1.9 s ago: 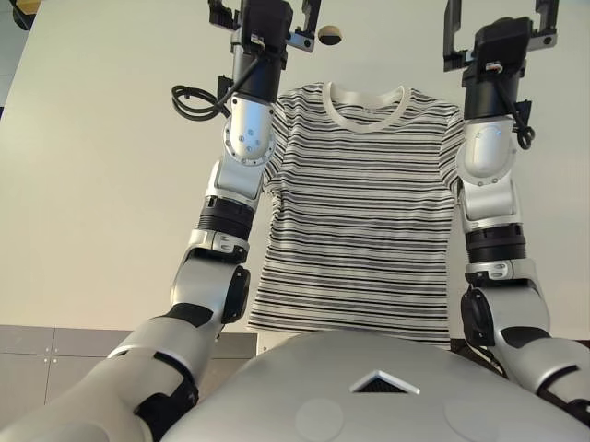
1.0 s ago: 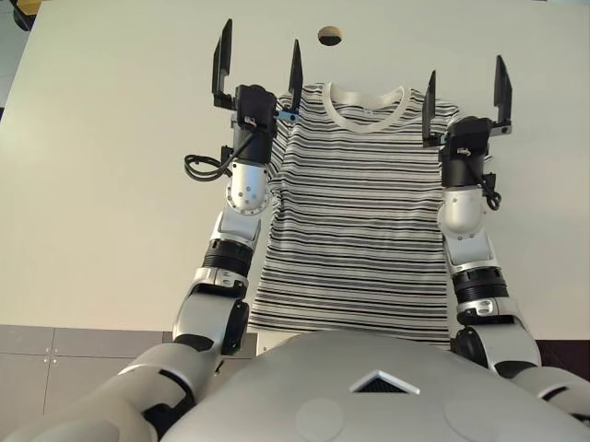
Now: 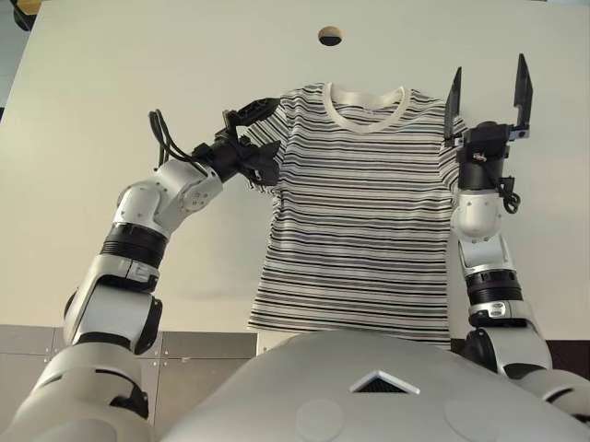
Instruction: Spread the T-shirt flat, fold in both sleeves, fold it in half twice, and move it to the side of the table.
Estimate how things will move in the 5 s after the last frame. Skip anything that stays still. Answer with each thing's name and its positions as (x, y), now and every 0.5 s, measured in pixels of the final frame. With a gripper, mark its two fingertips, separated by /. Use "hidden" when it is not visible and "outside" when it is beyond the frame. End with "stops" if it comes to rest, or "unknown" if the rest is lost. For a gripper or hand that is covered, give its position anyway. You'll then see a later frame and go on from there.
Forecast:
black and white striped T-shirt: (359, 209) (354, 209) (350, 208) (347, 208) (347, 208) (347, 208) (347, 208) (349, 208) (352, 210) stops
left gripper: (280, 99)/(280, 141) (247, 95)/(251, 136) (214, 92)/(222, 132) (194, 91)/(202, 130) (221, 102)/(220, 138) (238, 116)/(232, 144) (239, 129)/(236, 141) (249, 109)/(249, 121) (296, 117)/(294, 129) (292, 87)/(300, 106) (272, 45)/(293, 73)
right gripper: (460, 66)/(521, 53) (444, 81)/(501, 64) (428, 95)/(481, 74) (415, 108)/(465, 84) (413, 112)/(462, 89) (413, 115)/(461, 92) (416, 114)/(466, 91) (424, 111)/(475, 90) (426, 112)/(477, 91) (445, 115)/(476, 113) (469, 119)/(473, 140)

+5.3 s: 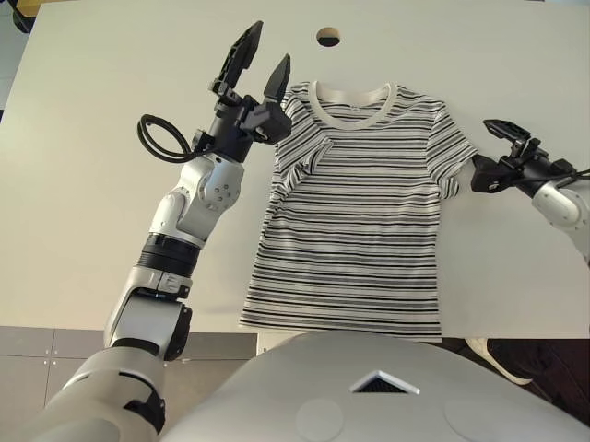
black and white striped T-shirt: (353, 212) (353, 212) (352, 212) (352, 212) (349, 214) (346, 218) (346, 218) (346, 218) (346, 218) (346, 217) (349, 199)
left gripper: (261, 20)/(289, 53) (261, 30)/(288, 62) (265, 36)/(291, 68) (271, 41)/(296, 72) (272, 46)/(296, 77) (259, 106)/(276, 134) (238, 221)/(240, 246) (258, 264)/(253, 289) (276, 290)/(269, 309) (280, 295)/(274, 303) (284, 255)/(279, 262)
right gripper: (483, 122)/(472, 157) (472, 131)/(465, 157) (463, 127)/(460, 148) (455, 119)/(455, 136) (425, 121)/(423, 135) (422, 148)/(410, 169) (462, 219)/(452, 248) (434, 270)/(437, 297) (414, 298)/(424, 322) (409, 309)/(417, 322) (426, 263)/(427, 271)

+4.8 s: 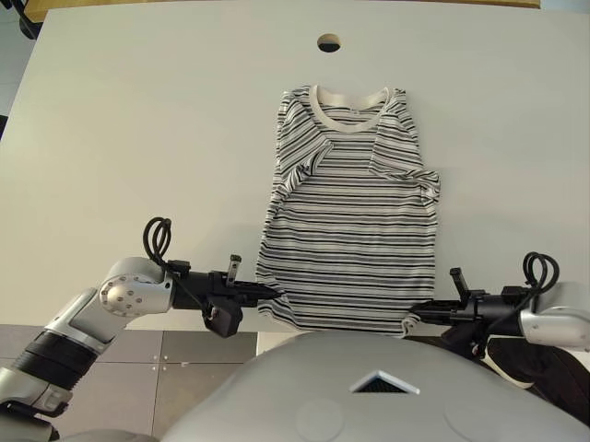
black and white striped T-shirt: (348, 215) (351, 175) (356, 149) (353, 145) (353, 145) (351, 150) (372, 164) (392, 177) (413, 191) (412, 231) (398, 223)
left gripper: (282, 294)/(278, 296) (288, 197)/(279, 209) (282, 97)/(283, 106) (271, 94)/(277, 107) (162, 60)/(203, 82) (124, 33)/(211, 59) (136, 38)/(220, 62) (147, 43)/(228, 64) (158, 48)/(237, 67) (243, 78)/(295, 115) (374, 136)/(370, 187)
right gripper: (409, 309)/(414, 316) (450, 194)/(446, 203) (447, 110)/(442, 120) (455, 84)/(440, 99) (432, 159)/(421, 180) (409, 194)/(408, 214) (416, 177)/(412, 196) (423, 160)/(416, 178) (430, 143)/(420, 160) (495, 120)/(477, 143) (524, 56)/(496, 84)

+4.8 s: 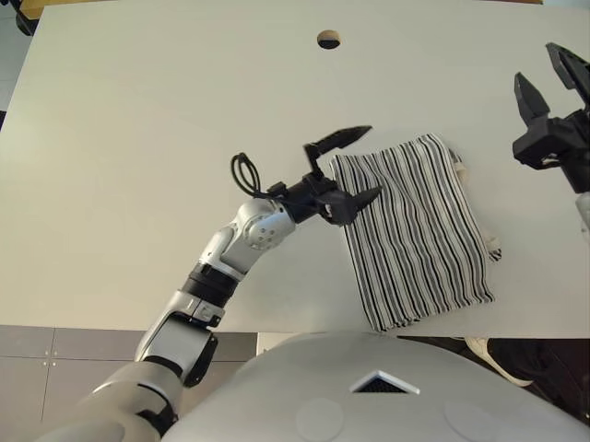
black and white striped T-shirt: (412, 231) (377, 211) (363, 199) (355, 192) (355, 192) (355, 192) (355, 192) (354, 196) (351, 182) (351, 172) (355, 163)
left gripper: (372, 127)/(383, 187) (379, 149)/(352, 187) (291, 114)/(304, 160) (254, 148)/(274, 192) (289, 230)/(285, 261) (309, 230)/(302, 256) (311, 241)/(304, 255) (309, 252)/(304, 257) (291, 189)/(293, 197) (293, 151)/(297, 163) (275, 89)/(298, 122)
right gripper: (548, 43)/(517, 73) (488, 75)/(465, 101) (467, 112)/(450, 135) (450, 173)/(442, 192) (428, 223)/(429, 244) (402, 214)/(406, 240) (397, 223)/(404, 239) (395, 232)/(402, 241) (404, 185)/(406, 196) (405, 150)/(403, 163) (402, 87)/(385, 110)

